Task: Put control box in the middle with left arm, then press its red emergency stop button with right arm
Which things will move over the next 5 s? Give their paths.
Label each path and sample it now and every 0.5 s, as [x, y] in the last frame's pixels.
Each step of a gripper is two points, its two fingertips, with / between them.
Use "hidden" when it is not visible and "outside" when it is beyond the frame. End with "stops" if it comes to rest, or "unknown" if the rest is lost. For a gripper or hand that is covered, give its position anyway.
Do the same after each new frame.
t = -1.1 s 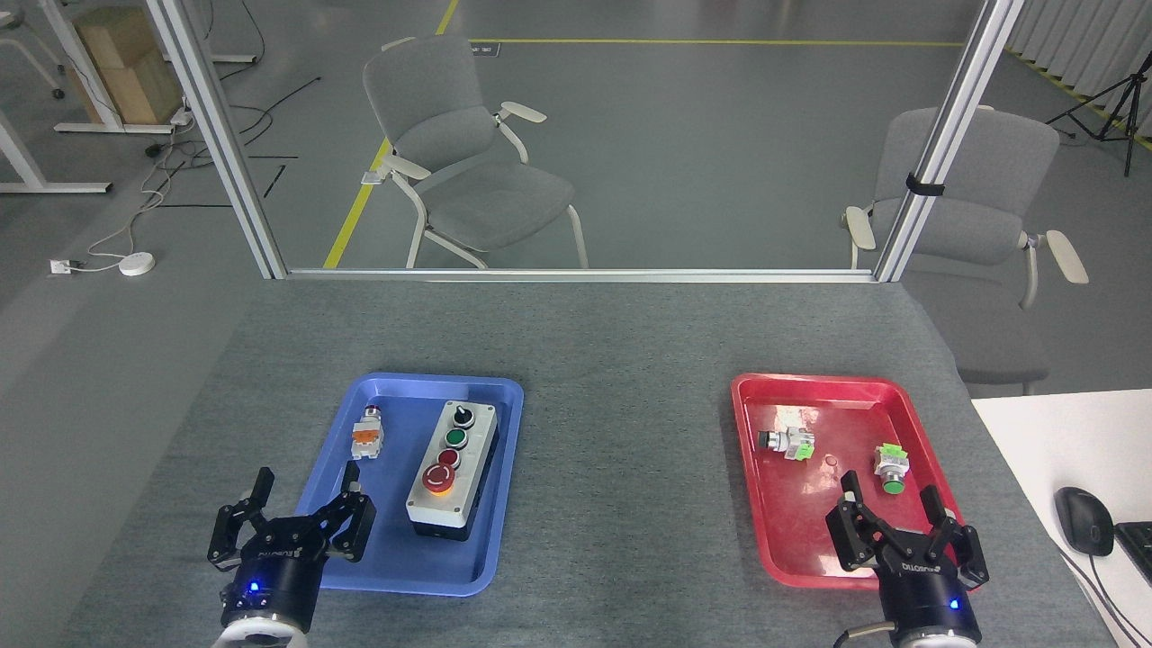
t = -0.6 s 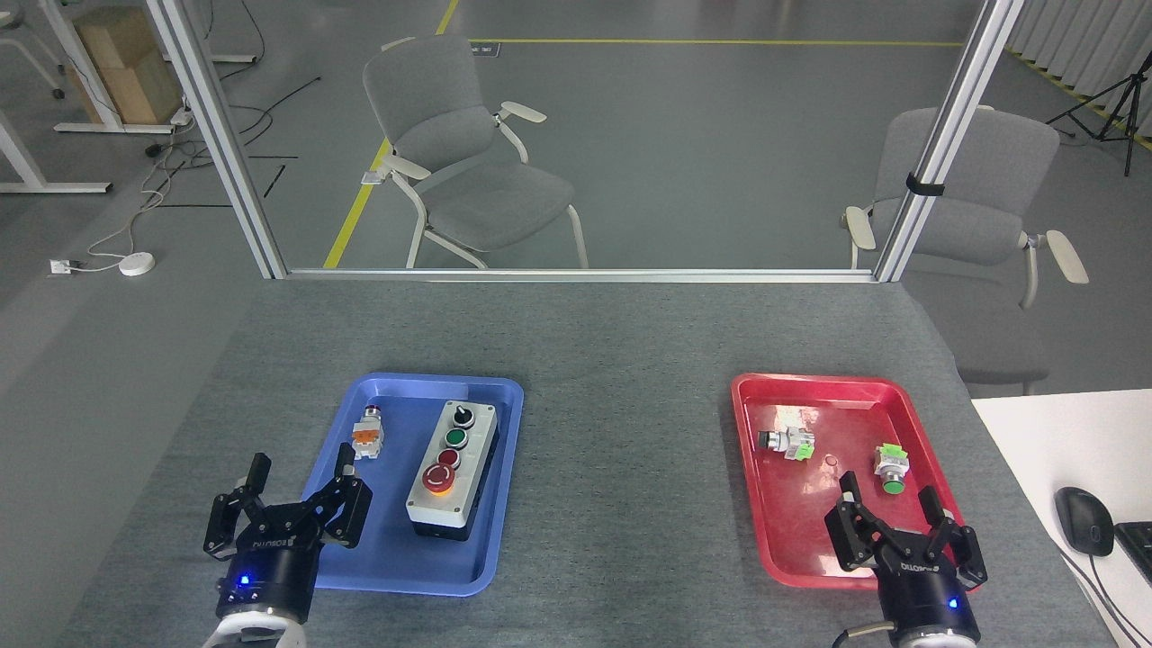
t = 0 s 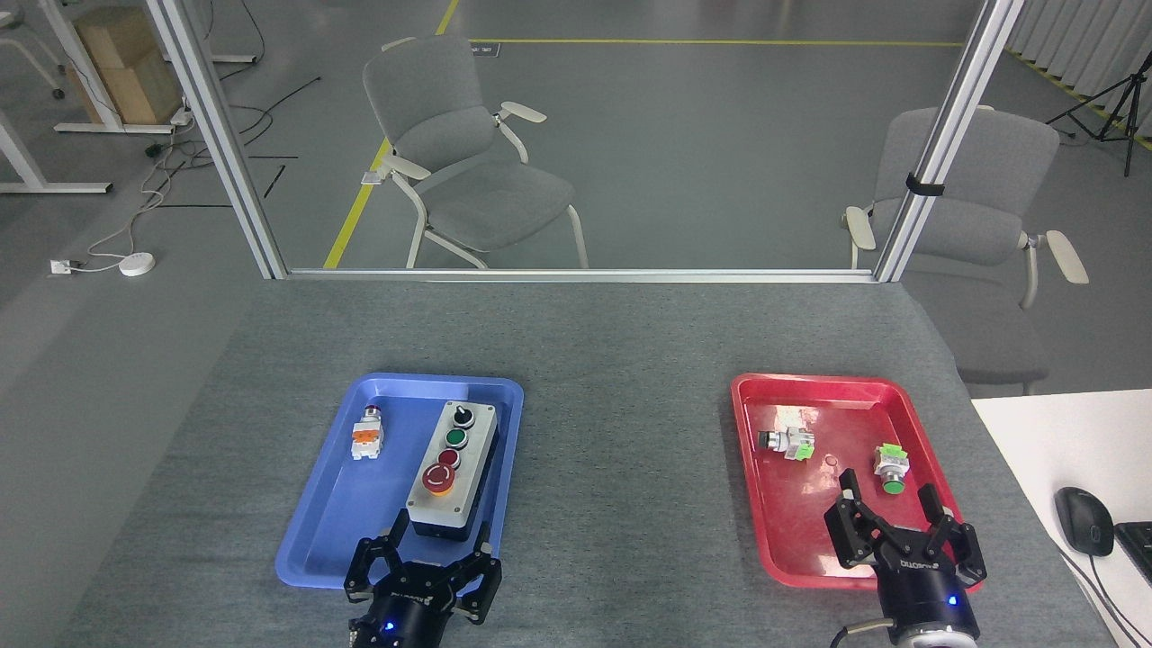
grey control box with buttons: [452, 468] [452, 468] [444, 465] [446, 463] [451, 463] [453, 458] [437, 408] [535, 424] [617, 460] [630, 481] [632, 493]
robot's left gripper: [408, 511]/[481, 520] [412, 512]/[481, 517] [375, 501]/[444, 502] [393, 483]/[459, 485] [409, 482]/[475, 484] [425, 472]/[463, 472] [436, 429]/[436, 429] [555, 440]/[555, 440] [606, 480]/[606, 480] [590, 481]/[646, 511] [593, 477]/[654, 510]

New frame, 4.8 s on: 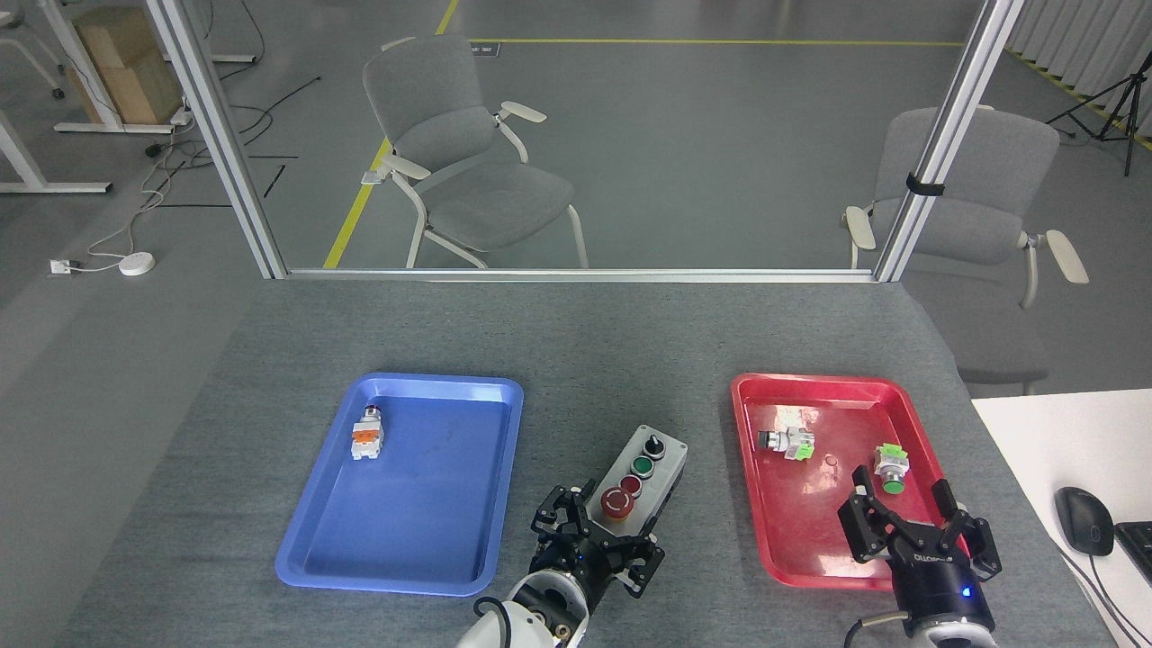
robot's left gripper: [592, 482]/[652, 516] [510, 469]/[575, 499] [309, 415]/[382, 422] [247, 406]/[322, 399] [246, 410]/[321, 404] [264, 441]/[337, 433] [305, 497]/[374, 485] stops
robot's right gripper: [934, 476]/[861, 466] [925, 471]/[867, 462] [905, 443]/[905, 443] [718, 387]/[718, 387] [610, 436]/[610, 436] [604, 472]/[604, 472] [606, 452]/[606, 452] [598, 461]/[598, 461] [596, 482]/[592, 484] [750, 356]/[697, 353] [828, 477]/[763, 469]

